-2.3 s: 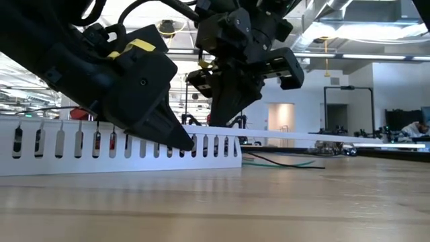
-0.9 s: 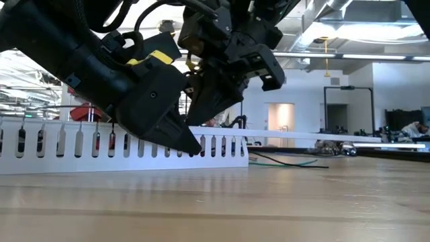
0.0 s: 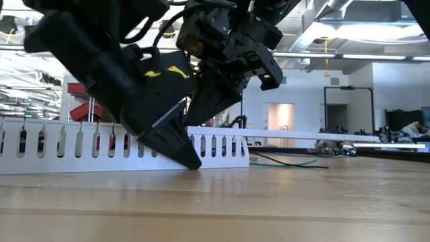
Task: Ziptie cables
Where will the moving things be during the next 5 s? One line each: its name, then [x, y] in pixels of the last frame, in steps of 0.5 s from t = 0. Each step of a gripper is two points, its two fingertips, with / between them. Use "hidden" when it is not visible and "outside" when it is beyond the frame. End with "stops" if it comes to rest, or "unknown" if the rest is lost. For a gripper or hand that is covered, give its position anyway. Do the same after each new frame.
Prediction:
long white duct cover: [281, 135] [277, 135] [266, 134] [266, 134] [265, 134] [264, 134] [264, 135] [266, 135] [268, 136] [273, 136] [280, 136]
black wire: [179, 138] [176, 139] [171, 141] [170, 142] [170, 142] [170, 142] [170, 142] [171, 142] [171, 142] [173, 142] [178, 142]
left gripper: [198, 169]/[191, 155] [193, 170]/[187, 156] [151, 161]/[151, 149] [167, 134]/[164, 131] [177, 134]/[174, 132] [182, 141]/[180, 138] [185, 146]/[183, 143] [183, 148]/[181, 144] [181, 149]/[179, 145] [181, 154]/[179, 147] [187, 163]/[183, 151]
right gripper: [189, 126]/[185, 124] [186, 126]/[181, 124] [186, 126]/[181, 124] [185, 126]/[180, 124] [185, 127]/[181, 125] [186, 127]/[182, 125] [190, 126]/[186, 124] [199, 123]/[195, 121] [208, 120]/[204, 117] [216, 118]/[211, 116] [221, 120]/[217, 118]

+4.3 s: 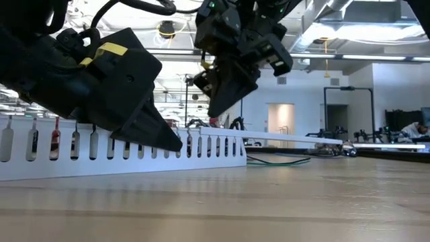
white slotted cable duct: [119, 149] [122, 148] [125, 148] [126, 148] [125, 148] [125, 148] [129, 149] stops
long white duct cover: [269, 136] [277, 136] [283, 136] [283, 136] [282, 136] [281, 136] [289, 136] [297, 136] [296, 136] [294, 136] [288, 136]
black wire: [171, 142] [176, 142] [180, 143] [181, 143] [181, 143] [181, 143] [185, 143] stops
green wire: [175, 157] [179, 157] [182, 157] [184, 157] [184, 157] [184, 157] [188, 158] stops
left gripper: [179, 151]/[178, 145] [185, 160]/[181, 150] [191, 166]/[188, 153] [200, 160]/[202, 152] [205, 155]/[203, 150] [212, 145]/[210, 146] [222, 145]/[218, 146] [229, 150]/[224, 148] [227, 151]/[223, 149] [226, 152]/[222, 150] [224, 152]/[220, 151]
right gripper: [214, 118]/[209, 115] [219, 120]/[215, 117] [224, 121]/[220, 119] [227, 122]/[222, 120] [227, 122]/[223, 120] [229, 121]/[224, 119] [229, 121]/[224, 119] [229, 121]/[224, 119] [230, 121]/[225, 119] [231, 121]/[227, 118] [235, 117]/[230, 114]

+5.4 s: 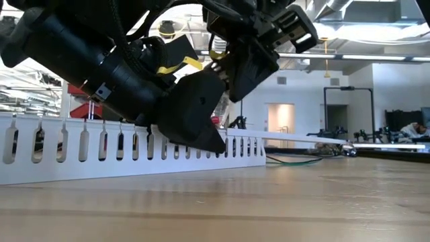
long white duct cover: [286, 136] [282, 136] [279, 136] stops
right gripper: [235, 102]/[230, 99] [229, 104]/[225, 101] [224, 106]/[219, 103] [228, 111]/[224, 108] [227, 124]/[222, 121] [223, 127]/[218, 124] [215, 119]/[210, 116] [221, 123]/[216, 120] [221, 125]/[217, 122] [214, 108]/[210, 106] [224, 122]/[220, 119]

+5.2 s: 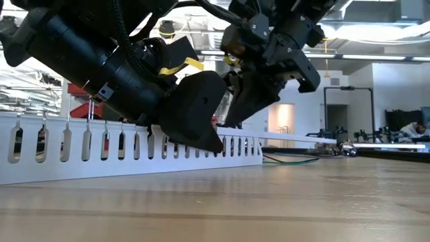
left gripper: [221, 153]/[217, 151] [221, 153]/[217, 151] [221, 153]/[217, 151] [223, 156]/[219, 152] [223, 159]/[219, 154] [219, 160]/[217, 154] [214, 160]/[215, 154] [210, 161]/[214, 154] [214, 161]/[217, 154] [218, 161]/[220, 154] [220, 161]/[222, 154]
right gripper: [228, 127]/[224, 125] [210, 107]/[206, 104] [211, 128]/[207, 126] stops

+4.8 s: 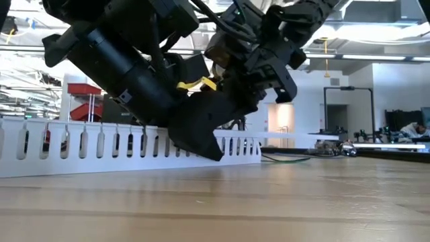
long white duct cover: [273, 135] [275, 135] [277, 136] [277, 136] [276, 136] [275, 136] [274, 136] [277, 136] [281, 136] stops
left gripper: [220, 161]/[222, 154] [221, 161]/[223, 154] [222, 162]/[225, 155] [222, 162]/[225, 155] [222, 162]/[225, 155] [223, 162]/[226, 154] [221, 162]/[223, 154] [220, 163]/[223, 155] [223, 164]/[225, 156] [224, 164]/[226, 156] [230, 165]/[230, 157]
right gripper: [208, 128]/[204, 126] [207, 127]/[203, 124] [207, 122]/[203, 119] [210, 126]/[206, 124] [220, 128]/[216, 126] [223, 129]/[219, 127] [219, 129]/[215, 127] [217, 129]/[213, 127] stops

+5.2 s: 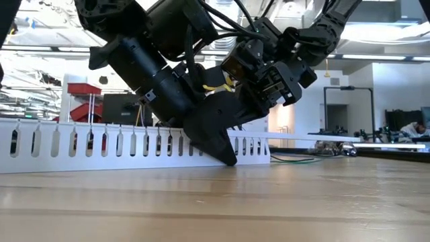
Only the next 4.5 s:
white slotted cable duct: [133, 147] [132, 147] [130, 147] [130, 147] [127, 147] [125, 147] [124, 147] stops
long white duct cover: [282, 136] [279, 136] [276, 136] [276, 136] [269, 136] [264, 136] [261, 136] [257, 136] [248, 136] [247, 136]
black wire: [185, 143] [178, 138] [170, 133] [168, 132] [167, 134] stops
green wire: [190, 156] [189, 156] [188, 155] [189, 155] [187, 155] [183, 154] [181, 154] [178, 154] [174, 153] [175, 153]
left gripper: [233, 165]/[233, 157] [209, 164]/[208, 156] [185, 162]/[184, 154] [192, 145]/[188, 143] [185, 148]/[182, 144] [181, 150]/[181, 145] [182, 150]/[183, 145] [183, 149]/[184, 144] [184, 149]/[186, 144] [187, 149]/[189, 144]
right gripper: [214, 129]/[210, 127] [209, 129]/[205, 127] [204, 129]/[200, 127] [204, 129]/[200, 127] [205, 129]/[201, 127] [206, 129]/[202, 127] [203, 129]/[200, 127] [200, 129]/[196, 126] [200, 130]/[196, 125] [196, 90]/[193, 85]

